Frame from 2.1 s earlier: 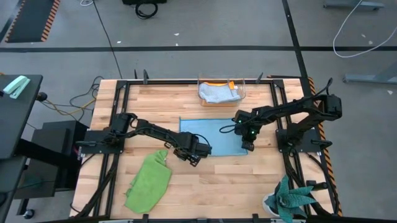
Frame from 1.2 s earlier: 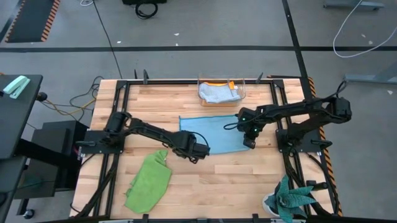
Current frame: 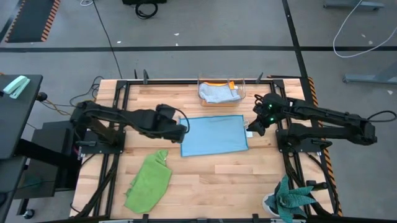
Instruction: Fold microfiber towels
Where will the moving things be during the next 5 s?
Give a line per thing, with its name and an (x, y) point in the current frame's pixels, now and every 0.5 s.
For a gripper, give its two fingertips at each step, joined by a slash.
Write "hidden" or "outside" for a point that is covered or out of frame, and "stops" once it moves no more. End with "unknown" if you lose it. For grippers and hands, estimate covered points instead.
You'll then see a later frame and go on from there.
robot's left gripper: (171, 121)/(172, 122) (166, 121)/(166, 121) (166, 132)/(168, 132) (170, 138)/(171, 138) (178, 138)/(181, 136) (173, 139)/(178, 137) (176, 140)/(181, 138) (178, 139)/(183, 137) (180, 140)/(184, 138) (182, 140)/(187, 138) (185, 139)/(189, 138)

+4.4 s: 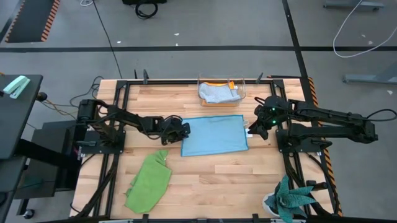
light blue microfiber towel: (214, 136) (214, 135) (215, 135) (216, 134) (219, 133) (222, 132) (224, 132) (225, 133) (229, 134) stops
robot's left gripper: (182, 140)/(186, 138) (185, 139)/(189, 138) (186, 138)/(187, 138) (192, 133)/(192, 133) (202, 127)/(202, 127) (208, 125)/(208, 125) (214, 125)/(214, 125) (219, 130)/(219, 130) (230, 128)/(230, 128) (238, 134)/(238, 134) (238, 134)/(240, 134)
robot's right gripper: (248, 133)/(249, 129) (247, 132)/(248, 129) (247, 132)/(249, 129) (248, 130)/(249, 128) (246, 129)/(246, 129) (244, 134)/(244, 134) (239, 134)/(239, 134) (243, 132)/(243, 132) (250, 131)/(250, 131) stops

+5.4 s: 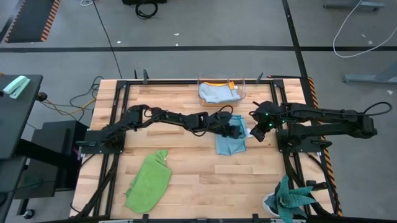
light blue microfiber towel: (231, 135) (231, 135) (231, 135) (232, 135) (232, 135) (232, 136) (232, 140) (236, 142) stops
robot's left gripper: (239, 132)/(241, 133) (221, 130)/(223, 131) (218, 125)/(218, 125) (218, 127)/(219, 127) (217, 126)/(218, 127) (218, 126)/(219, 126) (218, 125)/(219, 125) (218, 124)/(219, 124) (215, 131)/(216, 131) (195, 147)/(195, 147) (195, 172)/(196, 172)
robot's right gripper: (250, 134)/(251, 132) (242, 133)/(243, 132) (240, 134)/(240, 134) (249, 134)/(249, 134) (247, 135)/(247, 135) (236, 133)/(236, 133) (240, 148)/(240, 148) (251, 162)/(251, 162) (252, 157)/(252, 157) (256, 148)/(256, 148) (257, 147)/(257, 147)

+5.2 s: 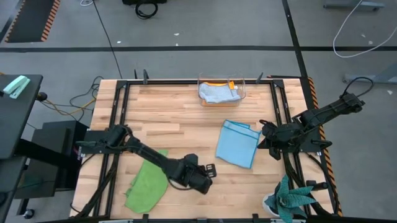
light blue microfiber towel: (238, 144) (238, 144) (238, 144) (238, 144) (238, 144) (240, 143) (242, 142) (244, 138) (246, 124) (245, 106) (242, 81)
robot's left gripper: (204, 171)/(205, 171) (212, 155)/(216, 153) (214, 159)/(219, 155) (215, 151)/(222, 148) (216, 147)/(222, 145) (221, 149)/(225, 148) (222, 146)/(225, 146) (231, 138)/(232, 138) (244, 118)/(245, 118) (250, 96)/(250, 96) (247, 66)/(247, 66)
robot's right gripper: (258, 147)/(258, 147) (260, 150)/(260, 150) (262, 152)/(261, 152) (260, 152)/(260, 152) (259, 150)/(259, 150) (258, 149)/(258, 149) (258, 149)/(257, 148) (256, 146)/(256, 146) (256, 141)/(256, 141) stops

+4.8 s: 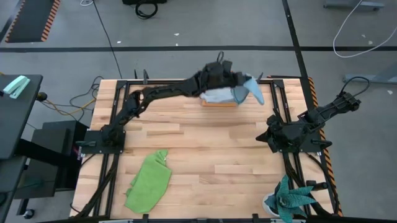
light blue microfiber towel: (247, 90) (232, 61) (229, 82) (228, 86) (233, 86) (234, 85) (232, 84) (233, 84) (233, 82) stops
robot's left gripper: (251, 78)/(251, 78) (238, 51)/(239, 51) (234, 67)/(234, 67) (231, 74)/(232, 74) (238, 74)/(238, 74) (238, 73)/(238, 73) (237, 72)/(238, 72) (239, 70)/(239, 70) stops
robot's right gripper: (256, 139)/(256, 139) (255, 135)/(255, 135) (254, 132)/(254, 132) (250, 110)/(250, 110) (233, 97)/(236, 95) (232, 89)/(237, 86) (236, 92)/(241, 88) (236, 92)/(243, 87) (243, 87)/(250, 83) (238, 89)/(245, 85) (239, 87)/(244, 84)

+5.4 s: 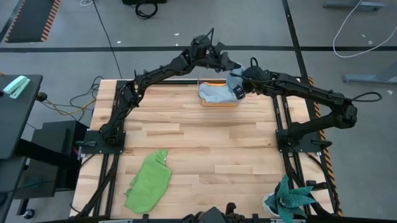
light blue microfiber towel: (235, 79) (233, 76) (230, 73) (231, 73) (231, 74) (230, 73) (231, 73) (228, 74) (228, 77) (225, 82) (221, 87)
robot's left gripper: (240, 67)/(240, 67) (237, 62)/(238, 62) (234, 56)/(234, 56) (233, 59)/(233, 58) (234, 59)/(234, 59) (234, 60)/(234, 59) (234, 59)/(234, 59) (233, 60)/(233, 60) (234, 61)/(234, 61) (233, 71)/(233, 70) (216, 83)/(216, 83)
robot's right gripper: (243, 83)/(245, 82) (248, 74)/(248, 73) (249, 68)/(250, 67) (240, 74)/(241, 73) (237, 74)/(241, 71) (241, 76)/(247, 73) (241, 80)/(246, 77) (239, 82)/(244, 78) (231, 87)/(236, 84) (233, 84)/(237, 81) (234, 86)/(238, 83)

